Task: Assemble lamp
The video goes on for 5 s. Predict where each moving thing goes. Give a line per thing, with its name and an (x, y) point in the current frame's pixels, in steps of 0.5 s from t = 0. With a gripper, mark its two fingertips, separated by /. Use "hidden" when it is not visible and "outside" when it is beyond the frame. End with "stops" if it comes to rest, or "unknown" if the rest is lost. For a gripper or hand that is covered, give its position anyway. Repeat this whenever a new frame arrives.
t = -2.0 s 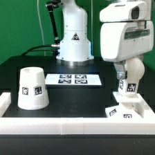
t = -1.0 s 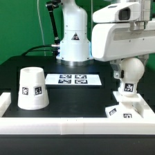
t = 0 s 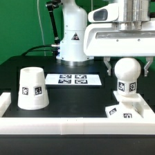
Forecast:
gripper: (115, 75)/(140, 75) (119, 73)/(140, 76) (124, 73)/(137, 77) (120, 75)/(141, 80) (118, 76)/(146, 77) (116, 77)/(147, 75) (119, 78)/(143, 74) (122, 78)/(140, 73) (124, 79)/(135, 74) (121, 79)/(134, 74) (116, 78)/(139, 75)

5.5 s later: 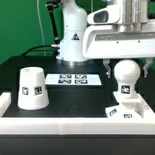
gripper: (114, 77)/(139, 76) (116, 75)/(140, 77) (121, 74)/(139, 78) (126, 73)/(138, 79) (125, 73)/(141, 79) (119, 74)/(147, 76) (115, 76)/(145, 75) (117, 78)/(142, 73) (124, 79)/(140, 73) (126, 80)/(134, 73) (126, 80)/(132, 74)

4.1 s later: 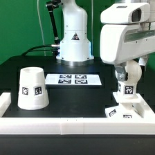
white lamp bulb: (128, 78) (128, 78) (128, 78) (127, 78) (127, 78) (128, 78) (127, 77) (126, 77) (124, 77) stops
white lamp base: (125, 109) (125, 109) (125, 109) (124, 109) (125, 109) (125, 109) (124, 109) (122, 108) stops
gripper: (124, 79)/(139, 73) (125, 81)/(133, 73) (125, 80)/(133, 74) (118, 79)/(137, 75) (116, 78)/(140, 76) (115, 77)/(140, 77) (116, 75)/(138, 79) (119, 74)/(136, 80) (118, 74)/(138, 81) (119, 71)/(142, 77) (123, 64)/(148, 69)

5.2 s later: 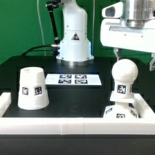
white lamp shade: (33, 89) (33, 89) (33, 89) (33, 89) (33, 89) (33, 89) (33, 88) (32, 88) (32, 87) (49, 80) (71, 61)
gripper: (123, 65)/(148, 69) (102, 67)/(128, 69) (63, 69)/(89, 70) (65, 70)/(91, 70) (42, 67)/(68, 67) (32, 68)/(58, 69) (32, 74)/(57, 75) (39, 76)/(50, 77) (45, 76)/(46, 76) (60, 71)/(62, 71) (87, 47)/(89, 47)

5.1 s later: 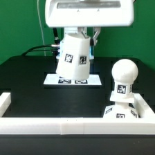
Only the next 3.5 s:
white lamp base: (121, 108) (121, 108) (121, 108) (121, 108) (121, 108) (121, 108) (116, 109) (109, 109)
white lamp shade: (75, 57) (75, 56) (92, 41) (112, 32) (125, 44) (126, 65) (119, 75) (111, 77)
gripper: (90, 43)/(91, 42) (89, 42)/(91, 42) (102, 30)/(104, 30) (127, 13)/(129, 12) (143, 32)/(145, 32) (142, 50)/(144, 50) (138, 63)/(140, 63) (120, 59)/(146, 58)

